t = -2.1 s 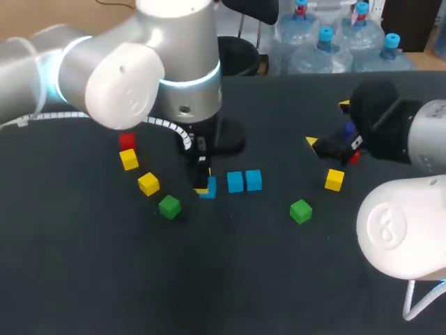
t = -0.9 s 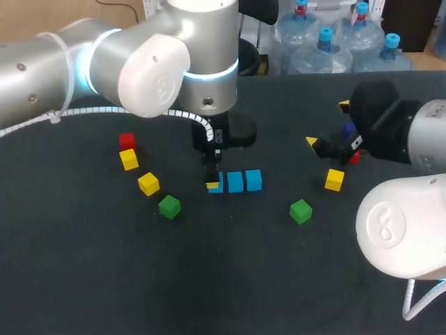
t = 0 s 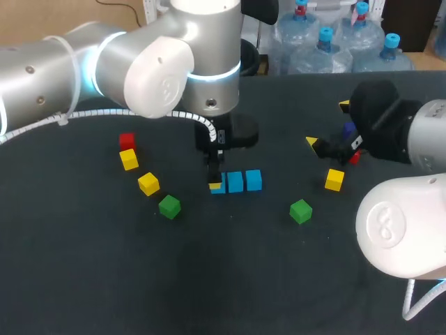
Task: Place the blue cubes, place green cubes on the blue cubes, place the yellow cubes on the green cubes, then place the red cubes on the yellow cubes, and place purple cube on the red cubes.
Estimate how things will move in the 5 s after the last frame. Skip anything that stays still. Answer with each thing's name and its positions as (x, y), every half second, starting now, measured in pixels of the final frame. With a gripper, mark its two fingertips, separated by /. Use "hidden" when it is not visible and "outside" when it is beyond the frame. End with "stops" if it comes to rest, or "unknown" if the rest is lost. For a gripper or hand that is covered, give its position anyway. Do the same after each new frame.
robot's left gripper: (214, 176)/(215, 186) (213, 177)/(214, 187) (214, 177)/(215, 192) (212, 171)/(213, 194) (212, 177)/(213, 187) (214, 179)/(214, 189) (212, 178)/(213, 191) (209, 167)/(210, 196) (185, 163)/(192, 191) (168, 179)/(186, 205) (157, 191)/(180, 217)

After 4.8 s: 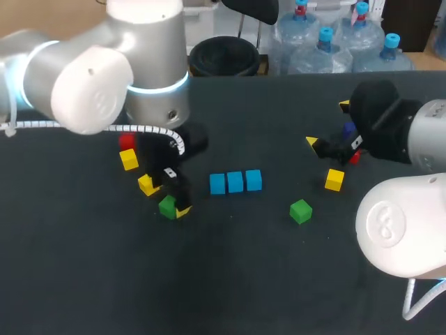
green cube: (169, 207) (169, 207) (173, 204) (185, 193) (201, 176) (218, 163) (223, 166) (224, 171) stops
robot's left gripper: (157, 186)/(179, 213) (157, 198)/(178, 221) (164, 207)/(171, 216) (169, 182)/(173, 193) (185, 160)/(185, 172) (212, 156)/(211, 167) (218, 161)/(217, 172) (219, 164)/(217, 175) (220, 167)/(219, 177) stops

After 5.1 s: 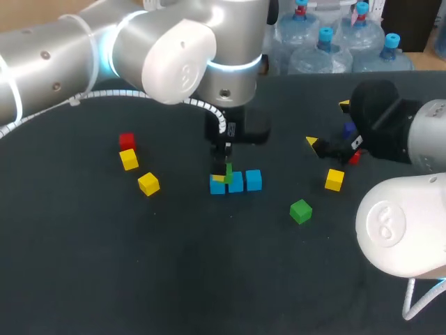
robot's left gripper: (220, 167)/(219, 177) (219, 167)/(218, 178) (220, 167)/(218, 179) (220, 159)/(217, 188) (219, 166)/(218, 179) stops

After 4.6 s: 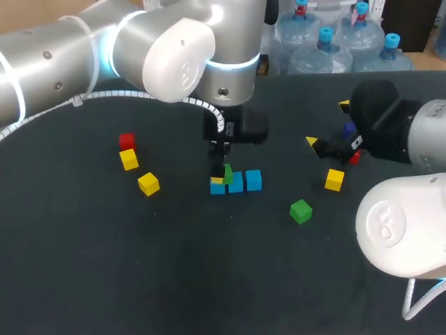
robot's left gripper: (219, 166)/(218, 180) (220, 168)/(218, 179) (220, 167)/(218, 180) (222, 149)/(221, 178) (218, 149)/(217, 180) (220, 150)/(220, 180) (223, 161)/(224, 179) (222, 165)/(222, 175) (222, 165)/(222, 175) (222, 159)/(221, 182) (213, 135)/(216, 165)

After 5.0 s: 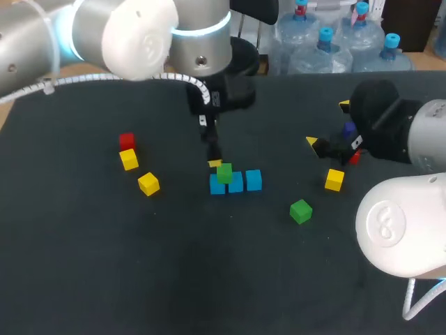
robot's left gripper: (212, 133)/(215, 163) (201, 121)/(208, 154) (174, 91)/(186, 131) (168, 86)/(181, 129) (160, 78)/(177, 121) (102, 78)/(134, 116) (95, 87)/(126, 125) (95, 54)/(135, 82) (75, 48)/(121, 59) (86, 59)/(130, 54) (86, 59)/(130, 55)

